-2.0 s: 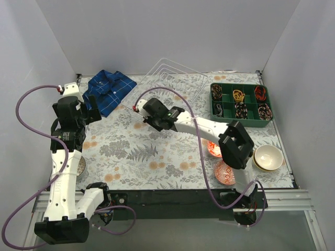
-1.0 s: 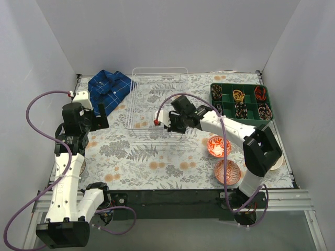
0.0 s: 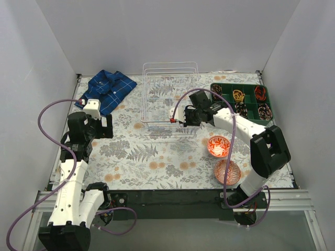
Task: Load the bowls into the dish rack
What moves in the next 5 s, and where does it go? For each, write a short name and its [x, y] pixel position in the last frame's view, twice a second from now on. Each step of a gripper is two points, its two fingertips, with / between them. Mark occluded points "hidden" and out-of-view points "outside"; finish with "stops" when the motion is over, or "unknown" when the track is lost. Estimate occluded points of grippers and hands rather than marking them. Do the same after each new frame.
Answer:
robot's left gripper: [92, 125]/[112, 126] [85, 119]/[107, 120] [80, 121]/[102, 122] [76, 121]/[98, 122] [76, 122]/[98, 123] [72, 117]/[94, 122] [72, 120]/[93, 125] [72, 122]/[94, 125] [73, 124]/[95, 126] [70, 125]/[92, 126] [69, 125]/[92, 126]
robot's right gripper: [187, 122]/[187, 122] [193, 128]/[193, 114] [198, 123]/[207, 113] [207, 147]/[216, 140] [206, 150]/[215, 147] [213, 169]/[221, 168] [215, 173]/[221, 172] [210, 164]/[216, 163] [208, 167]/[214, 165] [213, 173]/[218, 172] [217, 173]/[217, 173]

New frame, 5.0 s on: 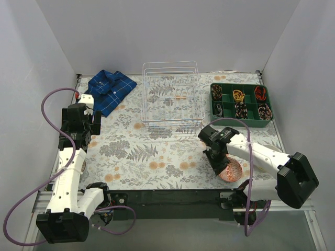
blue zigzag bowl with orange interior: [230, 169] [186, 171] [167, 116] [161, 88] [168, 90] [170, 99] [172, 101] [175, 101] [181, 102] [190, 104] [190, 104]
robot's left gripper: [69, 125]/[92, 126] [68, 119]/[91, 121] [75, 109]/[99, 112] [106, 86]/[123, 94] [121, 78]/[133, 80] [135, 68]/[149, 73] [147, 74]/[160, 80] [147, 82]/[159, 87] [152, 94]/[160, 98] stops
robot's right gripper: [217, 173]/[217, 173] [197, 180]/[197, 180] [153, 150]/[153, 150] [163, 91]/[163, 91] [165, 89]/[165, 89] [172, 94]/[172, 94] [175, 99]/[175, 99] [177, 100]/[177, 100] [181, 99]/[184, 100] [189, 91]/[195, 92] [192, 95]/[195, 94]

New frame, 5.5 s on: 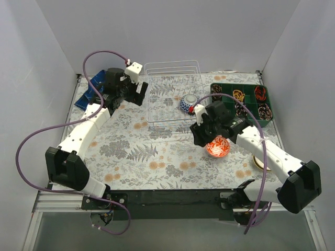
orange and white floral bowl: [218, 146] [218, 146] [218, 146] [210, 141] [181, 119] [179, 103] [179, 101] [178, 102] [178, 101] [181, 100] [187, 100]
robot's left gripper: [128, 88]/[144, 96] [118, 98]/[136, 106] [110, 100]/[128, 106] [103, 100]/[122, 106] [118, 91]/[133, 100] [143, 92]/[149, 93] [160, 92]/[161, 92] [163, 98]/[164, 99] [169, 103]/[169, 103] [171, 103]/[172, 103] [176, 100]/[177, 100]
robot's right gripper: [195, 142]/[201, 136] [201, 155]/[211, 149] [204, 155]/[210, 152] [208, 152]/[208, 152] [187, 137]/[187, 137] [180, 106]/[180, 106] [181, 96]/[181, 96] [180, 97]/[180, 97] [179, 97]/[179, 97] [180, 95]/[182, 97] [190, 85]/[200, 85]

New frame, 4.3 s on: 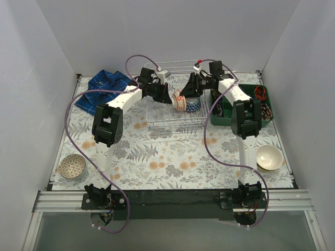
orange and white floral bowl: [178, 100] [184, 99] [192, 100] stops
brown lattice-patterned bowl: [72, 166] [72, 166] [72, 166] [72, 166] [72, 166] [72, 166] [72, 166] [72, 166] [72, 166] [85, 154] [113, 145]
plain white bowl: [75, 169] [75, 169] [75, 169] [75, 169] [75, 169] [75, 169] [75, 169] [75, 169] [75, 169] [86, 156] [113, 147]
robot's left gripper: [172, 103]/[172, 103] [177, 100]/[177, 100] [184, 94]/[184, 94] [180, 95]/[181, 95] [136, 81]/[149, 86] [89, 139]/[105, 144] [84, 167]/[98, 170] [80, 169]/[93, 171] [84, 169]/[87, 170] [94, 157]/[97, 157] [127, 151]/[129, 153]
robot's right gripper: [180, 94]/[184, 96] [192, 83]/[201, 83] [196, 88]/[207, 87] [202, 85]/[202, 85] [196, 88]/[199, 87] [192, 98]/[202, 90] [193, 97]/[204, 90] [197, 103]/[208, 94] [200, 111]/[212, 101] [204, 117]/[216, 107] [210, 124]/[222, 114]

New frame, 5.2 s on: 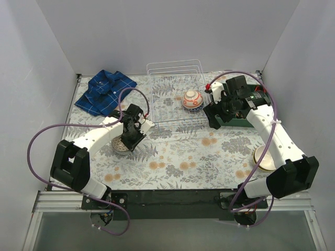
brown lattice-patterned bowl: [123, 143] [127, 144] [131, 145] [134, 146] [134, 146] [135, 146] [137, 147] [138, 148] stops
plain white bowl: [124, 145] [127, 146] [131, 147] [135, 148] [135, 148] [135, 148] [137, 149] [139, 150] stops
robot's left gripper: [132, 150]/[133, 151] [140, 146]/[146, 152] [91, 127]/[108, 129] [72, 130]/[89, 124] [71, 132]/[89, 126] [71, 132]/[89, 126] [73, 134]/[90, 128] [74, 133]/[91, 126] stops
robot's right gripper: [210, 125]/[223, 115] [205, 126]/[216, 116] [169, 140]/[170, 125] [148, 154]/[142, 142] [144, 160]/[139, 149] [146, 161]/[142, 154] [147, 161]/[146, 158] [147, 159]/[146, 158] [146, 161]/[144, 157] [146, 161]/[144, 157] [145, 161]/[144, 159]

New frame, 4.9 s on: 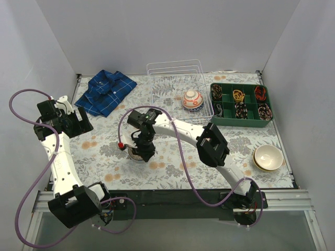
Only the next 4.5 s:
brown lattice-patterned bowl: [139, 149] [139, 149] [140, 147] [140, 144] [155, 112] [166, 99] [167, 103] [165, 106] [163, 108] [163, 108]
robot's left gripper: [76, 133]/[93, 127] [77, 133]/[94, 127] [78, 133]/[94, 126] [78, 128]/[94, 122] [81, 101]/[93, 97] [131, 87]/[132, 87] [149, 94]/[150, 94] [155, 98]/[156, 98] [159, 101]/[159, 101] [158, 107]/[158, 107]
robot's right gripper: [146, 161]/[145, 159] [145, 161]/[144, 159] [145, 159]/[144, 158] [148, 158]/[148, 157] [146, 118]/[146, 118] [167, 92]/[167, 92] [166, 100]/[166, 100] [163, 97]/[163, 97] [161, 99]/[161, 99] [163, 100]/[163, 100]

